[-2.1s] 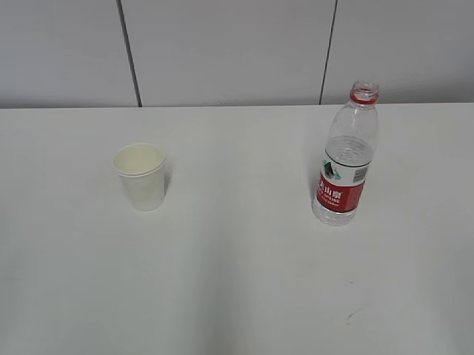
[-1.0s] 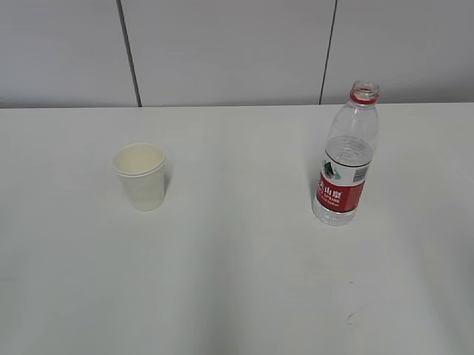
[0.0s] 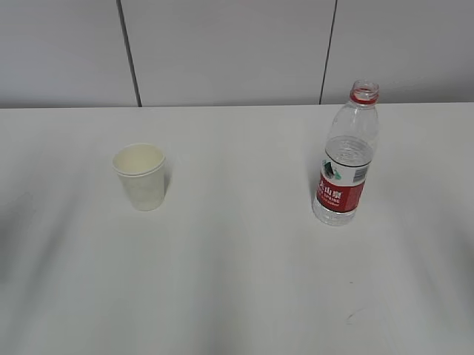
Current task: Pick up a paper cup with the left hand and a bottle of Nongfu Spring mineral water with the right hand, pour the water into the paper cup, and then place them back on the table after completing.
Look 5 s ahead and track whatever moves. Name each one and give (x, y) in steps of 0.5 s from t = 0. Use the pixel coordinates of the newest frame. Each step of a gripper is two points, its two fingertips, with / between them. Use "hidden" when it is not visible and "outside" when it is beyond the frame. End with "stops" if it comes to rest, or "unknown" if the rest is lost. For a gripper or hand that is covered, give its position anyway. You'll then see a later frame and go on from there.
robot's left gripper: outside outside/(5, 150) (30, 149)/(65, 157) (79, 195)/(108, 207) (87, 195)/(116, 207) (115, 185)/(148, 198) (139, 173)/(171, 182) (142, 174)/(164, 180) stops
robot's right gripper: outside outside outside outside outside outside outside outside outside (459, 135)/outside (398, 143)/(442, 135)

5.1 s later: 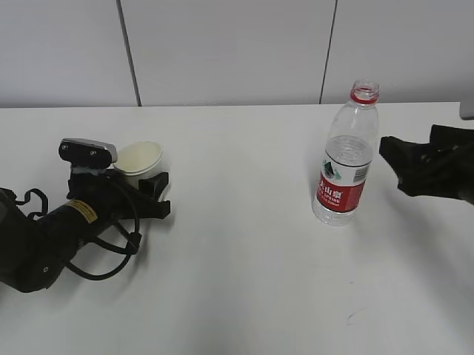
white paper cup: (140, 175) (140, 175) (140, 175) (140, 175) (140, 175) (140, 175) (140, 175) (141, 175) (155, 181) (185, 194) (215, 204)
clear water bottle with red label: (347, 158) (347, 158) (347, 158) (347, 157) (343, 149) (341, 146) (341, 145) (339, 143) (338, 142) (335, 142) (330, 142)
robot's left gripper: (143, 173)/(163, 179) (143, 173)/(163, 179) (143, 173)/(163, 178) (143, 173)/(163, 178) (143, 173)/(163, 178) (143, 173)/(163, 178) (143, 173)/(163, 178) (143, 173)/(163, 178) (156, 177)/(175, 184) (186, 187)/(202, 198) (227, 203)/(243, 218)
robot's right gripper: (386, 145)/(428, 135) (357, 164)/(393, 154) (351, 176)/(386, 167) (339, 180)/(373, 170) (323, 165)/(354, 156) (322, 162)/(352, 155) (319, 157)/(354, 148) (310, 150)/(342, 140) (314, 150)/(335, 143) (313, 151)/(334, 143) (310, 154)/(330, 141)

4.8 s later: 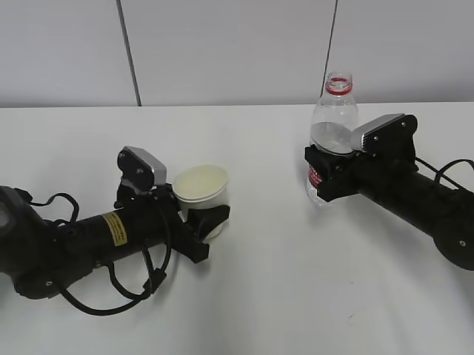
white paper cup: (202, 202) (229, 207) (242, 208) (252, 212) (253, 213) (253, 213) (253, 213) (254, 214) stops
clear water bottle with red label: (331, 143) (329, 142) (329, 141) (328, 141) (327, 137) (326, 130) stops
robot's left gripper: (209, 198)/(225, 211) (236, 203)/(253, 219) (246, 199)/(262, 215) (261, 208)/(276, 227) (261, 208)/(277, 227) (261, 209)/(277, 227) (261, 209)/(277, 227) (261, 209)/(277, 228) stops
robot's right gripper: (311, 153)/(331, 142) (311, 154)/(331, 140) (310, 151)/(328, 131) (311, 151)/(326, 128) (314, 142)/(326, 117) (314, 132)/(324, 106) (318, 130)/(325, 104) stops

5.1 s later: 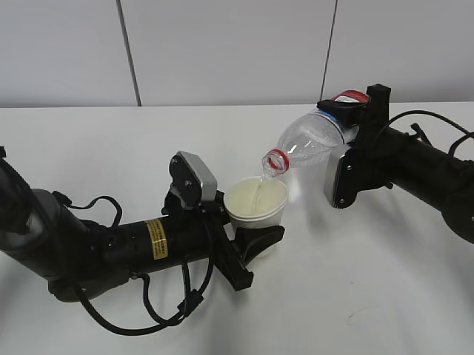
white paper cup: (256, 217) (256, 217) (256, 218) (256, 220) (257, 220) (256, 218) (254, 215) (249, 209) (245, 204) (237, 198) (184, 172)
clear water bottle with red label: (323, 129) (323, 129) (323, 129) (323, 129) (323, 128) (323, 127) (326, 125) (333, 118) (341, 106) (346, 109) (347, 112)
robot's left gripper: (263, 212)/(278, 231) (263, 212)/(278, 232) (264, 213)/(279, 232) (264, 214)/(279, 234) (264, 215)/(279, 234) (263, 213)/(278, 233) (261, 211)/(277, 230) (256, 204)/(272, 221) (252, 200)/(269, 215) (242, 193)/(259, 208) (188, 167)/(205, 176)
robot's right gripper: (319, 129)/(324, 105) (319, 129)/(323, 105) (320, 129)/(323, 104) (320, 128)/(323, 104) (319, 128)/(324, 103) (316, 129)/(323, 104) (316, 129)/(324, 103) (322, 122)/(339, 100) (321, 117)/(343, 104) (321, 119)/(343, 111) (322, 122)/(343, 116)

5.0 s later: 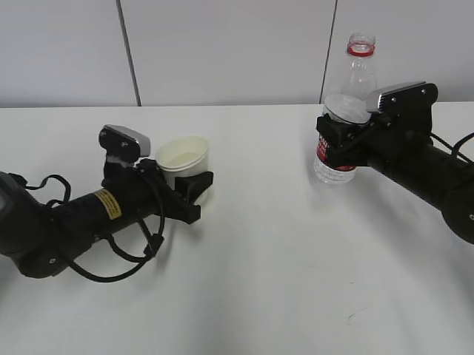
white paper cup: (184, 172) (160, 162) (136, 152) (118, 145) (120, 153) stops
clear water bottle with red label: (347, 112) (347, 112) (347, 112) (347, 112) (347, 112) (347, 112) (347, 112) (347, 112) (346, 122) (345, 131) (344, 132)
robot's left gripper: (188, 167)/(205, 176) (143, 152)/(162, 159) (121, 145)/(142, 151) (120, 142)/(141, 147) (124, 154)/(144, 159) (121, 152)/(147, 159) (113, 157)/(141, 163) (98, 175)/(128, 182) (80, 177)/(112, 184) stops
robot's right gripper: (322, 122)/(343, 116) (322, 122)/(343, 116) (322, 122)/(343, 116) (322, 122)/(343, 116) (322, 122)/(343, 116) (322, 122)/(343, 116) (322, 122)/(343, 116) (322, 122)/(343, 116) (324, 133)/(344, 127) (323, 139)/(344, 135) (321, 139)/(343, 134)

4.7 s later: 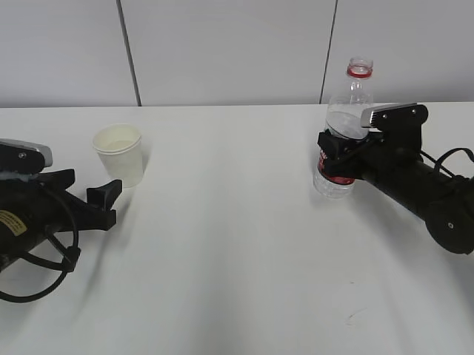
robot's left gripper: (81, 177)/(113, 185) (81, 177)/(114, 185) (81, 177)/(114, 185) (81, 177)/(113, 185) (76, 186)/(109, 194) (60, 163)/(95, 170) (32, 187)/(69, 190) outside/(32, 210) outside outside outside
robot's right gripper: (324, 139)/(344, 134) (314, 141)/(346, 133) (315, 151)/(349, 142) (332, 154)/(368, 147) (347, 152)/(385, 144) (370, 145)/(410, 137) (409, 162)/(454, 160) (457, 194)/outside outside outside outside

